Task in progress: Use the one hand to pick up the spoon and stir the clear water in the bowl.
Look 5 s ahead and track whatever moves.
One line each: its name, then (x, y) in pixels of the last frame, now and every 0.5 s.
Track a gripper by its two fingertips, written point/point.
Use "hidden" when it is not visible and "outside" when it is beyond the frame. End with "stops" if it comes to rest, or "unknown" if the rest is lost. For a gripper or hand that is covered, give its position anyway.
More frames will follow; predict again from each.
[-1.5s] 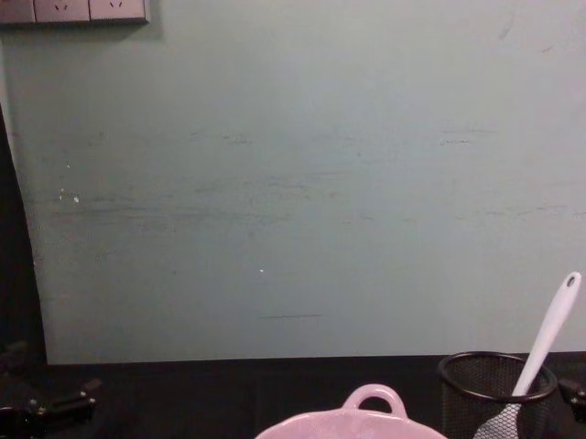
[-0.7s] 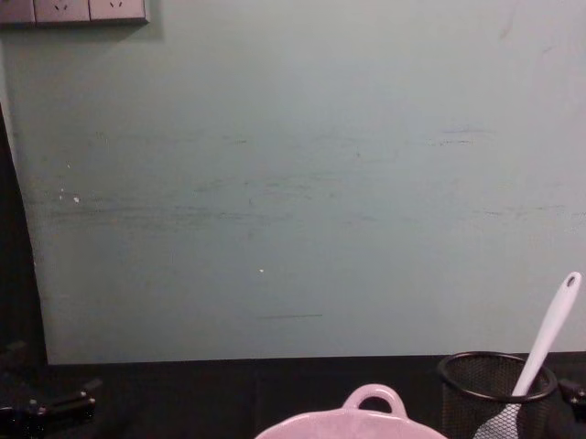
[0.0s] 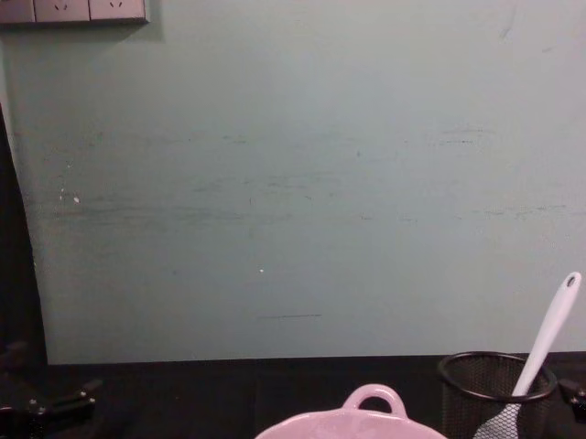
white silicone spatula: (524, 385) (524, 385) (524, 385) (524, 385) (523, 371) (523, 354) (522, 336) (509, 258) (504, 224) stops
robot's right gripper: (566, 387)/outside outside (572, 312)/outside (549, 272)/outside (542, 275)/(569, 308) (556, 282)/(564, 293) (552, 240)/(558, 243) (514, 136)/(521, 137) (505, 102)/(512, 102) stops

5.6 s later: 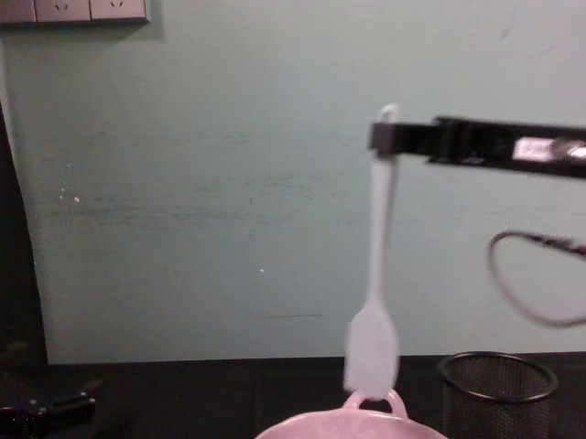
white silicone spatula: (376, 262) (317, 359) (302, 395) (361, 376) (367, 402) (302, 399) (347, 381) (391, 386) (316, 402) (286, 382) (363, 367)
robot's right gripper: (374, 138)/(382, 138) (309, 240)/(318, 238) (289, 273)/(298, 271) (349, 255)/(357, 254) (349, 279)/(357, 278) (268, 280)/(277, 278) (326, 262)/(334, 261) (385, 266)/(393, 264) (294, 276)/(304, 273) (268, 267)/(277, 265) (372, 240)/(380, 239)

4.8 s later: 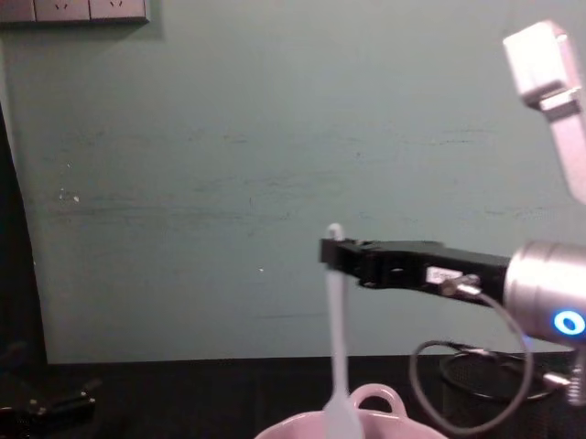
white silicone spatula: (340, 362) (398, 374) (323, 408) (289, 392) (310, 399) (331, 406) (286, 396) (302, 375) (395, 370) (347, 392) (272, 388)
robot's right gripper: (324, 249)/(332, 248) (385, 253)/(393, 252) (303, 281)/(312, 279) (266, 275)/(275, 273) (372, 246)/(381, 245) (371, 271)/(379, 269) (253, 271)/(263, 269) (282, 256)/(290, 255) (379, 253)/(387, 252) (336, 264)/(345, 262) (254, 263)/(263, 261)

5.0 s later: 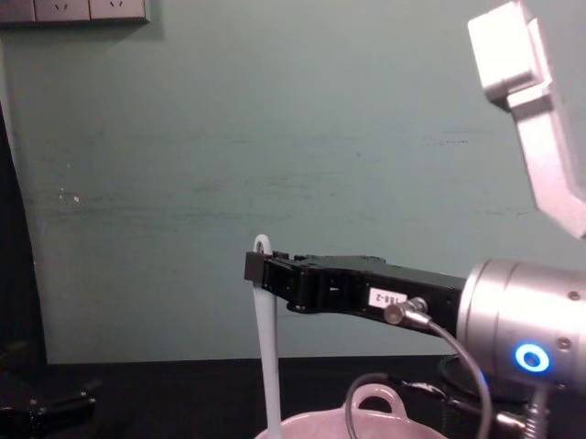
white silicone spatula: (272, 388) (347, 378) (395, 371) (337, 379) (279, 388) (357, 365) (390, 379) (319, 387) (335, 379) (378, 367) (329, 387)
robot's right gripper: (254, 263)/(263, 261) (338, 252)/(346, 251) (392, 257)/(400, 255) (304, 281)/(313, 279) (260, 267)/(270, 265) (342, 250)/(351, 249) (387, 254)/(396, 253) (294, 265)/(304, 262) (277, 260)/(286, 259) (359, 253)/(367, 251) (325, 270)/(334, 268)

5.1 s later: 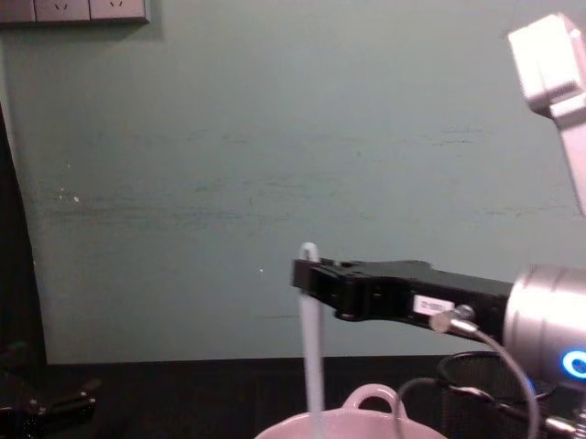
white silicone spatula: (315, 392) (302, 348) (412, 216) (496, 226) (487, 290) (488, 343) (496, 368) (510, 374) (524, 380) (529, 382) (529, 382)
robot's right gripper: (300, 270)/(309, 268) (286, 222)/(295, 220) (397, 97)/(406, 95) (484, 110)/(492, 109) (475, 171)/(483, 170) (478, 234)/(486, 234) (517, 262)/(525, 264) (569, 265)/outside (584, 298)/outside outside outside

